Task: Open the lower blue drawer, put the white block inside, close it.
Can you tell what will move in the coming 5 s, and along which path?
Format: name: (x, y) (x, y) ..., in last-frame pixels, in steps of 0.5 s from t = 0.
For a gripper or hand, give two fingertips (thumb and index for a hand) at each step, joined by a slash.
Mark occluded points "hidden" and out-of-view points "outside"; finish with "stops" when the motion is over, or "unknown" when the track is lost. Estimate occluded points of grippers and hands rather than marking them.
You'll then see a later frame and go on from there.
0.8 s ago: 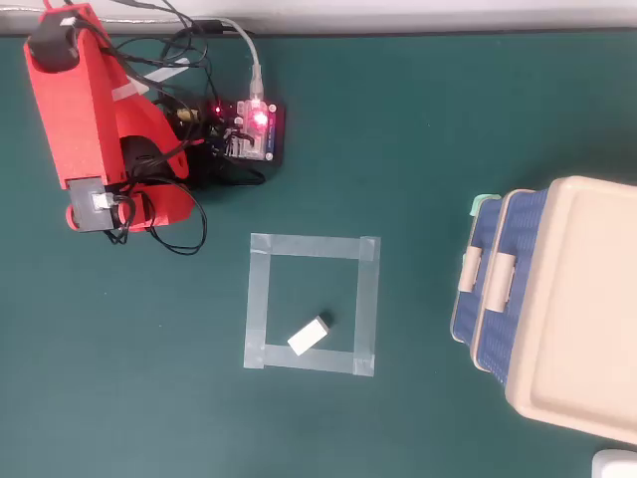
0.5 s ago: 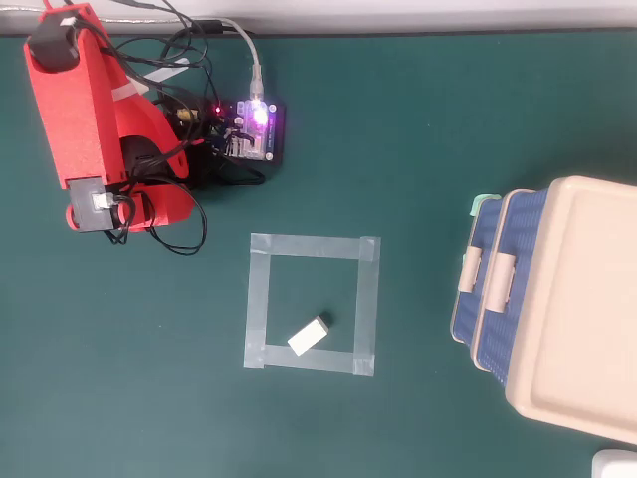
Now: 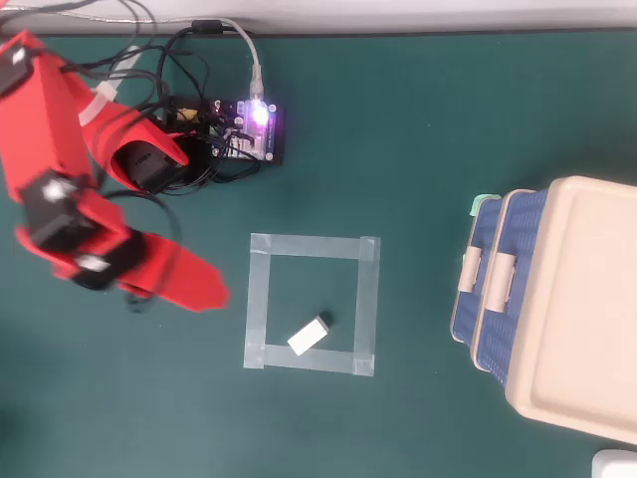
white block: (308, 336) (308, 336) (308, 336) (308, 336) (308, 336) (308, 336) (308, 336) (308, 336) (309, 336) (306, 347) (300, 366)
blue drawer with beige handle: (530, 286) (530, 286) (530, 286) (530, 286) (508, 280) (469, 271) (449, 267) stops
human hand: outside outside outside (60, 465)/(82, 475) (23, 463)/(47, 473) outside outside outside outside outside outside
gripper: (198, 288)/(228, 293) (334, 267)/(350, 259) (418, 268)/(429, 271) (467, 271)/(480, 274) (475, 268)/(479, 269) (384, 251)/(386, 252) (317, 264)/(331, 279) (286, 314)/(301, 341) (295, 329)/(313, 352) (295, 324)/(314, 345) (298, 363)/(305, 372)

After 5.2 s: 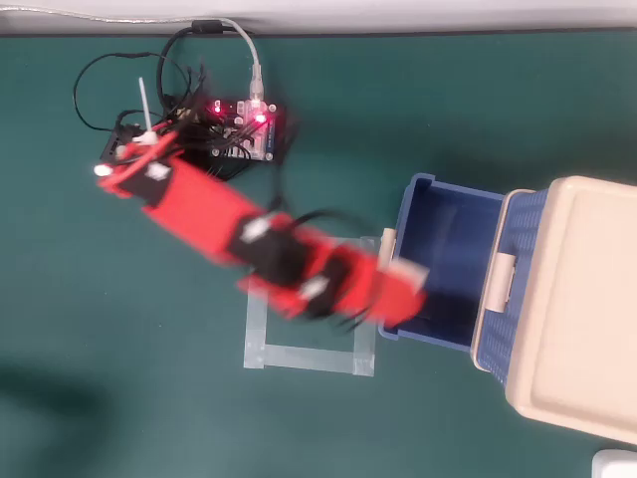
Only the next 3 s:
white block: (403, 278) (434, 268) (443, 284) (445, 285) hidden hidden hidden
blue drawer with beige handle: (449, 267) (449, 267) (449, 267) (470, 272) (530, 287) stops
gripper: (381, 306)/(391, 311) (419, 271)/(435, 276) (310, 240)/(342, 245) (376, 282)/(406, 280) (398, 302)/(426, 317) (160, 254)/(192, 260) (163, 212)/(191, 208)

